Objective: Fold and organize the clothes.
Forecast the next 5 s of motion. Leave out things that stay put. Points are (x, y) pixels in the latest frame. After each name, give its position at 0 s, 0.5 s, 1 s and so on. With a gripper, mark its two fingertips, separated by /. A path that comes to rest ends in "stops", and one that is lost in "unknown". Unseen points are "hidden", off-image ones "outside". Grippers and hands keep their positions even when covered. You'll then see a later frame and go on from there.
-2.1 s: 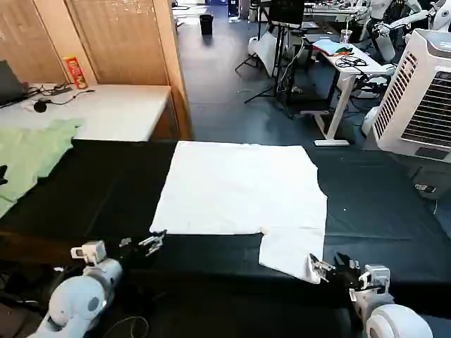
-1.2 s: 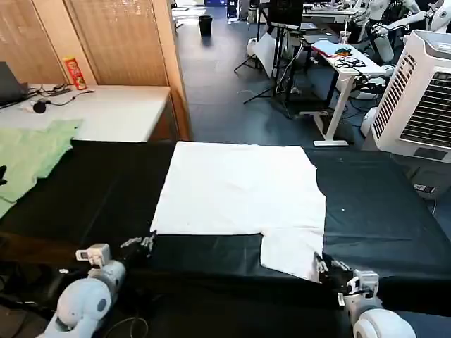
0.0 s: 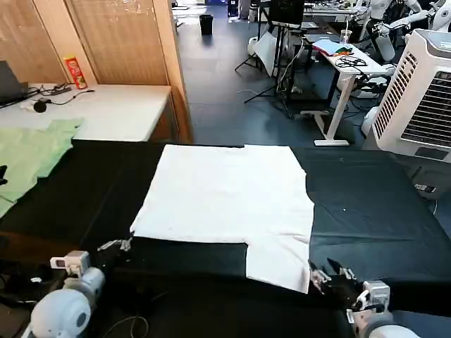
white printed T-shirt: (229, 202) (229, 202) (230, 203) (230, 208) (230, 206) (228, 198) (225, 197) (225, 197) (225, 200) (226, 207) (228, 215)
left gripper: (132, 232)/(135, 232) (133, 234)/(136, 234) (131, 235)/(134, 235) (124, 235)/(127, 235) (119, 222)/(122, 221) (129, 209)/(132, 209) (124, 206)/(136, 206) (113, 212)/(142, 211) (115, 223)/(144, 222) (119, 233)/(138, 233) (124, 243)/(133, 243)
right gripper: (309, 260)/(328, 258) (297, 263)/(312, 261) (305, 266)/(312, 265) (315, 270)/(319, 270) (320, 250)/(323, 249) (311, 215)/(314, 215) (294, 213)/(305, 212) (290, 227)/(313, 223) (294, 244)/(315, 240) (303, 253)/(317, 251) (311, 262)/(319, 261)

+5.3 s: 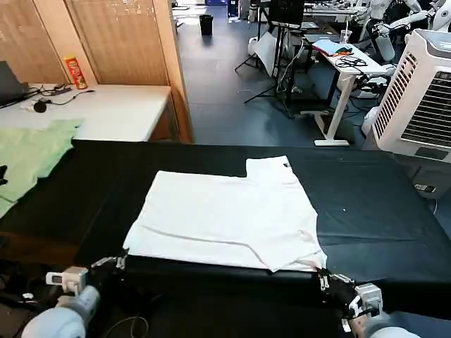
white printed T-shirt: (228, 219) (227, 221) (226, 221) (226, 221) (226, 221) (226, 221) (226, 221) (224, 224) (223, 227) (222, 231) (222, 235)
left gripper: (126, 249)/(130, 249) (103, 237)/(132, 237) (106, 199)/(140, 199) (133, 174)/(158, 175) (146, 172)/(169, 174) (152, 173)/(167, 174) (157, 173)/(160, 173) (147, 175)/(150, 176) (137, 182)/(144, 182) (129, 193)/(146, 194) (121, 203)/(147, 205)
right gripper: (316, 268)/(321, 268) (310, 250)/(334, 246) (302, 210)/(332, 204) (288, 173)/(311, 171) (278, 168)/(293, 163) (278, 170)/(287, 164) (282, 167)/(285, 166) (291, 175)/(295, 174) (298, 185)/(305, 185) (299, 198)/(314, 196) (300, 211)/(322, 207)

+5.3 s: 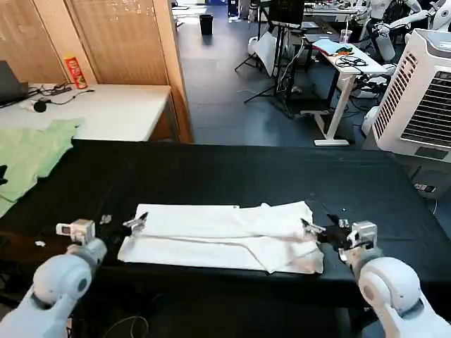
white printed T-shirt: (222, 237) (222, 237) (222, 237) (222, 236) (221, 235) (221, 235) (221, 235) (211, 233) (201, 231) (195, 229) (202, 230)
left gripper: (116, 210)/(148, 212) (129, 205)/(156, 206) (137, 206)/(148, 206) (140, 203)/(143, 203) (123, 197)/(141, 198) (119, 206)/(139, 206) (132, 223)/(140, 223) (138, 218)/(145, 217) (144, 213)/(151, 212) (157, 210)/(163, 209) (197, 211)/(203, 210)
right gripper: (301, 219)/(328, 214) (293, 204)/(317, 202) (294, 203)/(305, 202) (295, 206)/(300, 205) (296, 203)/(314, 203) (296, 200)/(322, 199) (294, 196)/(322, 196) (296, 199)/(324, 199) (298, 202)/(326, 202) (300, 206)/(327, 205) (300, 210)/(327, 210)

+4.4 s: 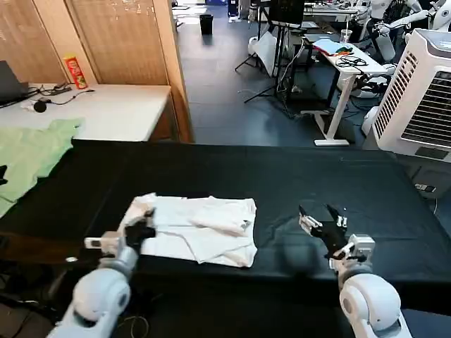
white printed T-shirt: (193, 229) (201, 230) (208, 231) (211, 231) (211, 231) (211, 231) (211, 231) (211, 231) (168, 210) (124, 189) (146, 211)
left gripper: (149, 210)/(155, 208) (189, 211)/(195, 210) (229, 212)/(235, 212) (243, 208)/(266, 213) (182, 195)/(215, 199) (154, 201)/(186, 200) (161, 210)/(179, 209) (172, 220)/(175, 219) (144, 198)/(149, 198) (116, 177)/(122, 176) (170, 191)/(181, 195)
right gripper: (300, 205)/(327, 204) (300, 209)/(327, 209) (300, 213)/(328, 213) (287, 212)/(314, 209) (256, 221)/(281, 213) (255, 225)/(283, 214) (260, 218)/(289, 209) (264, 210)/(292, 203) (264, 211)/(292, 205) (263, 212)/(292, 207) (256, 218)/(284, 214)

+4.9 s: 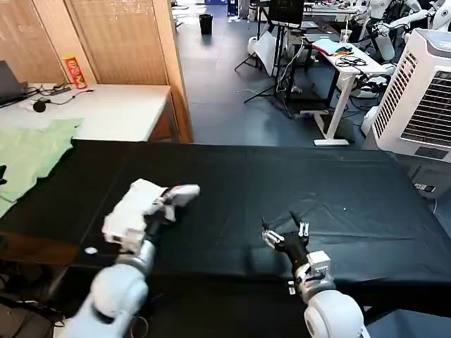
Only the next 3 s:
white printed T-shirt: (142, 209) (161, 217) (161, 217) (163, 218) (211, 218) stops
left gripper: (167, 190)/(173, 192) (184, 195)/(211, 211) (163, 195)/(197, 206) (155, 192)/(185, 201) (138, 204)/(175, 205) (130, 214)/(169, 218) (120, 235)/(161, 235)
right gripper: (261, 215)/(290, 211) (232, 227)/(258, 225) (195, 227)/(216, 225) (202, 225)/(206, 226) (251, 212)/(261, 210) (271, 220)/(298, 208) (291, 249)/(324, 241)

